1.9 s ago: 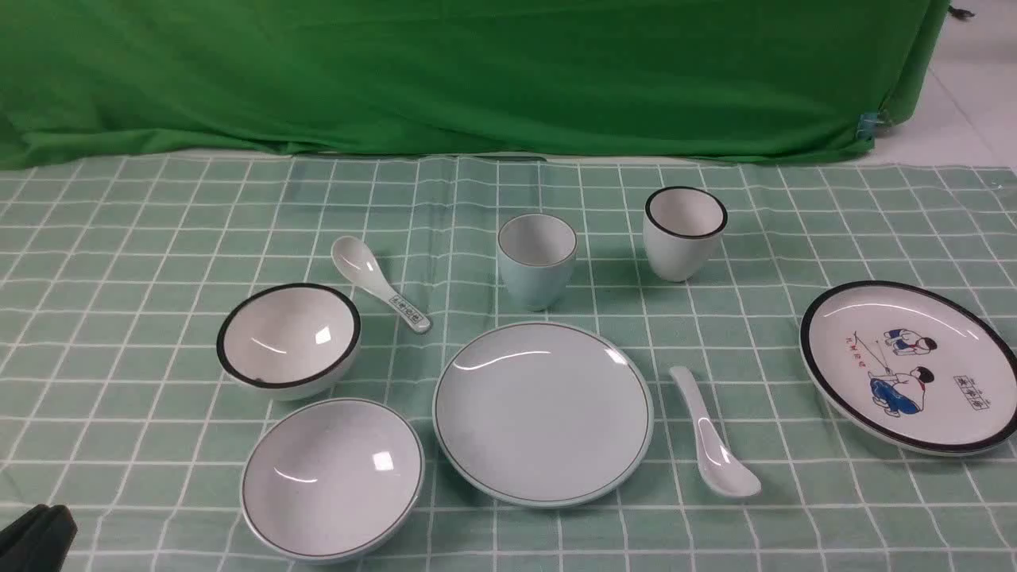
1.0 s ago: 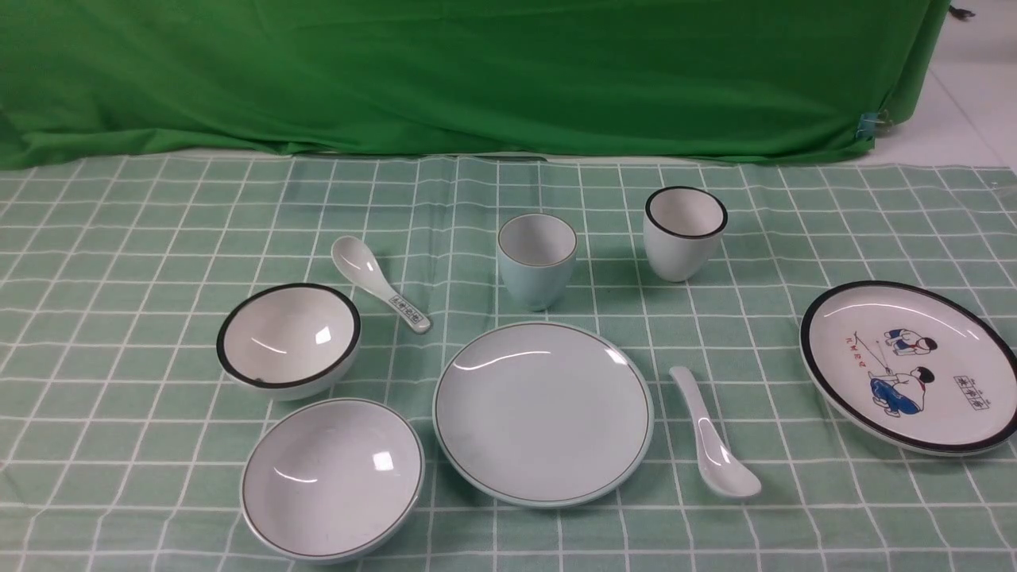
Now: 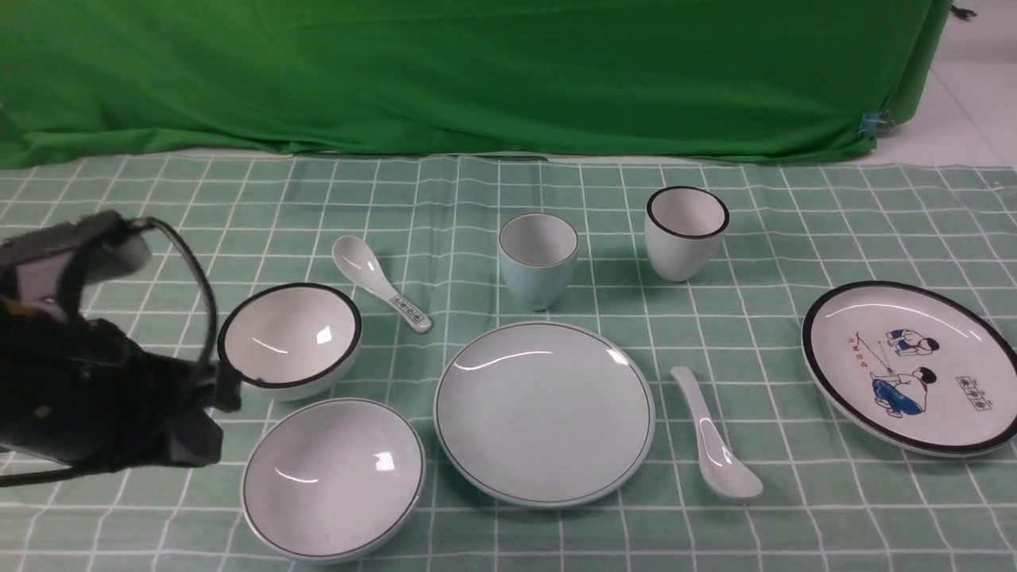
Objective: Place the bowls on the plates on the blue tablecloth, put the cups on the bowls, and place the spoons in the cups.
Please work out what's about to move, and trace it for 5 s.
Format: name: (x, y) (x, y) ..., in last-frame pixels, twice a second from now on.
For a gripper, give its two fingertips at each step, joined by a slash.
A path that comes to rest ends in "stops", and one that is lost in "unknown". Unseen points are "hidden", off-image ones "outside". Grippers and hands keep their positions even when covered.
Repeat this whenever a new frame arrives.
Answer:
pale blue bowl: (332, 480) (332, 480) (392, 427) (452, 375) (499, 352) (528, 373) (551, 389) stops
pale blue cup: (537, 261) (537, 261) (537, 261) (537, 261) (537, 261) (537, 261) (537, 261) (537, 261) (533, 208) (542, 292) (545, 352)
robot's left gripper: (210, 444)/(211, 444) (239, 428)/(249, 430) (238, 470)/(310, 479) (246, 467)/(249, 467) (468, 355)/(471, 355) (486, 382)/(490, 382) (491, 251)/(540, 253) (475, 239)/(529, 237) (501, 235)/(505, 235) (508, 305)/(511, 306) (511, 341)/(515, 342)
robot's right gripper: outside outside (893, 503)/(897, 502) (887, 493)/(892, 491) (885, 498)/(896, 493) (884, 499)/(898, 492) stops

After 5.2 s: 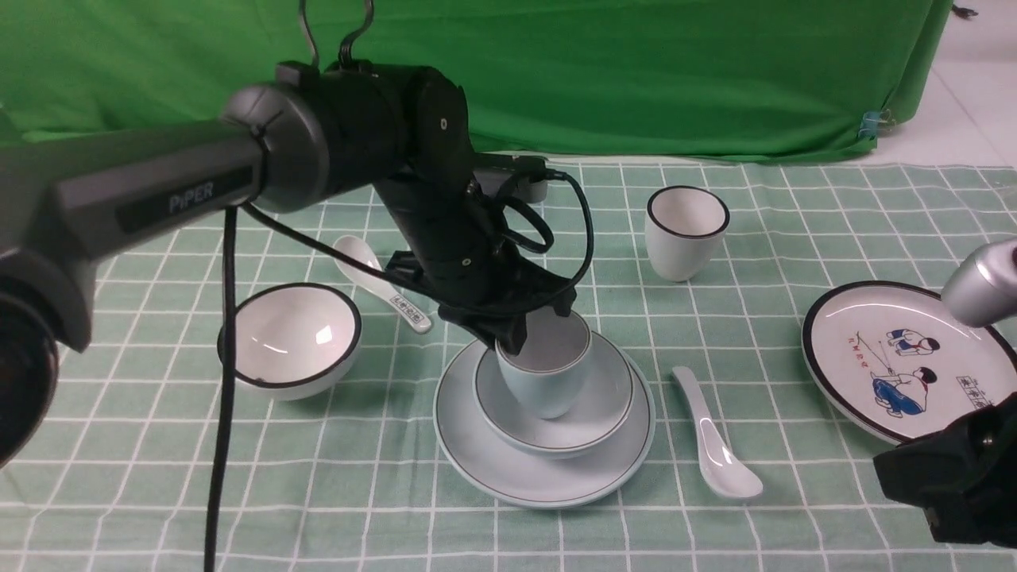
plain white spoon: (714, 435) (721, 435) (728, 435) (710, 404) (590, 247) (556, 285) (552, 311) stops
robot's left gripper: (507, 342)/(515, 344) (466, 270)/(486, 276) (321, 350)/(322, 351) (269, 387)/(270, 387) (274, 363)/(276, 363) (274, 362)/(275, 363) (275, 359)/(277, 360) (287, 331)/(288, 331) (192, 382)/(193, 383) (86, 415)/(88, 416) (15, 424)/(18, 425)
robot's right gripper: (886, 470)/(908, 461) (853, 387)/(895, 378) (676, 389)/(729, 373) (685, 343)/(704, 338) (566, 127)/(590, 120) (532, 225)/(553, 218) (578, 252)/(614, 234) outside outside outside outside

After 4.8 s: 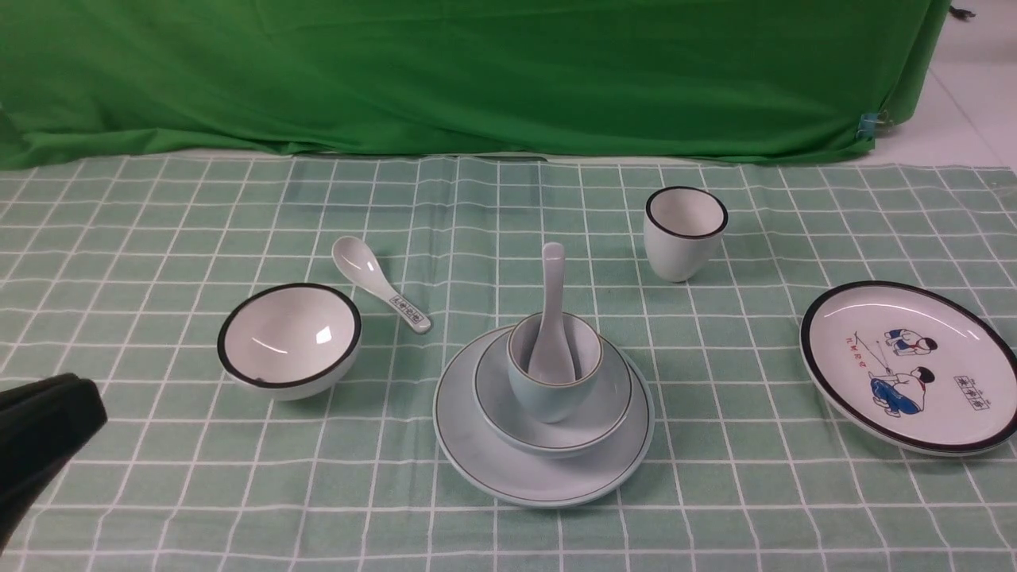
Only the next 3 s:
robot's left gripper: (76, 395)/(77, 396) (43, 510)/(45, 510) (50, 521)/(52, 521) stops

